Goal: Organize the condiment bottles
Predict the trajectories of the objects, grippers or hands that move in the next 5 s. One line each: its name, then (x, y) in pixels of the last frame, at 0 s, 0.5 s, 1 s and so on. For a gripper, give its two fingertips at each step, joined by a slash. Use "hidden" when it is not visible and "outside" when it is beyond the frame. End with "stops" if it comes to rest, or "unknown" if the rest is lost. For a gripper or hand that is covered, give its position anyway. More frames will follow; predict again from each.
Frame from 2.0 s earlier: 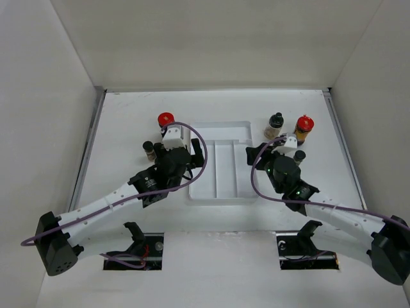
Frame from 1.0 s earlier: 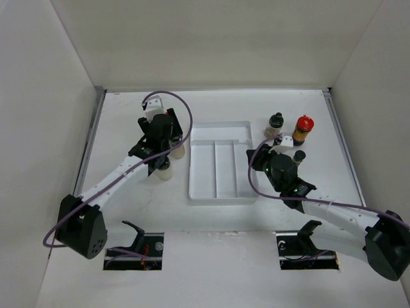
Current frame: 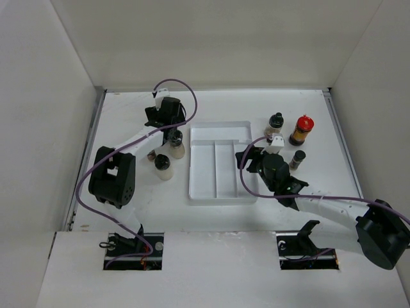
red-lidded sauce jar: hidden hidden hidden (201, 114) (202, 124) stops
red-lidded sauce jar with tab: (302, 130) (302, 130) (302, 130) (302, 130) (302, 130) (302, 130) (302, 130) (302, 130) (302, 130) (302, 129) (306, 107)
robot's left gripper: (159, 123)/(177, 119) (160, 124)/(174, 121) (161, 117)/(176, 114) (188, 107)/(204, 106) (194, 118)/(209, 118) (193, 120)/(213, 119) (189, 105)/(213, 102) (209, 160)/(222, 162) (220, 177)/(235, 185) (222, 174)/(236, 182) (217, 174)/(231, 181)
robot's right gripper: (236, 153)/(252, 154) (237, 153)/(253, 154) (237, 152)/(253, 153) (241, 150)/(256, 151) (242, 149)/(257, 151) (245, 148)/(260, 150) (276, 132)/(277, 133) (301, 123)/(319, 135) (297, 121)/(315, 131) (299, 124)/(313, 132) (308, 94)/(325, 103)

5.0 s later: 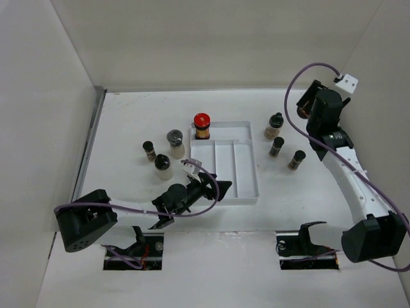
red-lidded sauce jar with tab: (308, 107) (236, 117) (224, 124) stops
black-capped beige seasoning bottle: (274, 126) (274, 126) (274, 126) (274, 126) (274, 126) (274, 126) (274, 125) (250, 119) (241, 122) stops
robot's left gripper: (217, 174)/(231, 181) (198, 164)/(212, 168) (193, 163)/(208, 167) (195, 165)/(209, 168) (195, 165)/(209, 169) (196, 167)/(211, 170) (197, 167)/(211, 171) (197, 168)/(211, 171) (196, 168)/(211, 171) (195, 166)/(211, 168) (177, 144)/(197, 141)
robot's right gripper: (308, 93)/(325, 102) (231, 104)/(248, 105) (219, 113)/(235, 113) (214, 117)/(230, 118) (253, 101)/(259, 103) (268, 120)/(288, 124) (271, 120)/(284, 122) (246, 109)/(260, 110) (237, 120)/(251, 120) (240, 121)/(258, 122) (265, 141)/(270, 142)

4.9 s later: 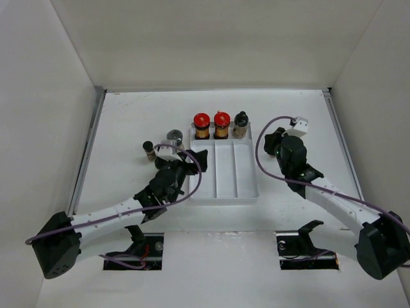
grey-lidded white shaker: (176, 144) (176, 144) (176, 144) (176, 144) hidden hidden (204, 147) stops
robot's left gripper: (187, 150)/(205, 150) (161, 136)/(184, 131) (163, 138)/(184, 135) (169, 139)/(183, 137) (166, 125)/(182, 123) (194, 139)/(209, 140) (196, 140)/(211, 141) (183, 131)/(208, 131) (151, 158)/(172, 154) (152, 161)/(170, 157) (155, 160)/(169, 157)
robot's right gripper: (266, 135)/(269, 136) (261, 142)/(274, 146) (257, 140)/(273, 145) (255, 141)/(272, 146) (254, 141)/(270, 146) stops

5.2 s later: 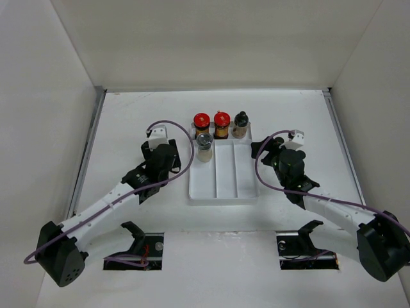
robot's left gripper: (159, 155)/(173, 153) (193, 156)/(207, 157) (198, 155)/(212, 157) (183, 144)/(206, 144) (139, 143)/(155, 136) (142, 147)/(152, 142) (158, 146)/(167, 143) (181, 167)/(191, 168) (200, 170)/(210, 172) (196, 175)/(212, 180) (189, 165)/(212, 172)
robot's right gripper: (252, 143)/(269, 148) (252, 143)/(269, 148) (252, 143)/(269, 148) (252, 143)/(269, 148) (252, 143)/(269, 148) (252, 143)/(269, 148) (251, 143)/(268, 148) (252, 143)/(268, 148) (253, 142)/(270, 147) (257, 141)/(274, 146) (275, 135)/(281, 138)

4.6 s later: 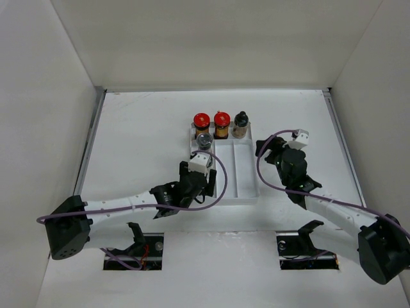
small black-capped spice jar: (276, 147) (276, 147) (276, 147) (276, 147) (276, 147) (276, 146) (261, 143) (227, 142) stops
robot's left gripper: (195, 175)/(213, 180) (187, 163)/(211, 169) (157, 162)/(178, 157) (157, 166)/(175, 159) (160, 168)/(178, 161) stops
robot's right gripper: (258, 141)/(275, 146) (278, 133)/(284, 136) (279, 136)/(296, 142) (276, 136)/(290, 140) (275, 133)/(288, 137) (272, 139)/(284, 142) (267, 130)/(277, 132) (221, 136)/(231, 136) (221, 138)/(231, 137) (231, 134)/(247, 134) (295, 146)/(312, 156)

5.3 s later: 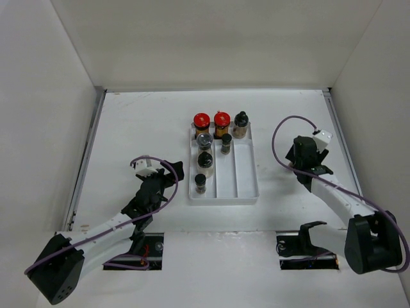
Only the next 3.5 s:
small black-capped spice jar: (297, 160) (268, 158) (240, 156) (226, 157) stops
robot's left gripper: (163, 168)/(180, 161) (163, 169)/(181, 162) (162, 169)/(180, 162) (161, 168)/(179, 161) (159, 169)/(177, 161) (156, 170)/(175, 161) (151, 167)/(170, 155) (148, 168)/(168, 156)
robot's right gripper: (296, 152)/(310, 160) (295, 146)/(305, 151) (236, 146)/(246, 146) (223, 149)/(233, 148) (216, 152)/(233, 150) (246, 134)/(267, 138) (276, 142)/(293, 153) (271, 144)/(288, 155)

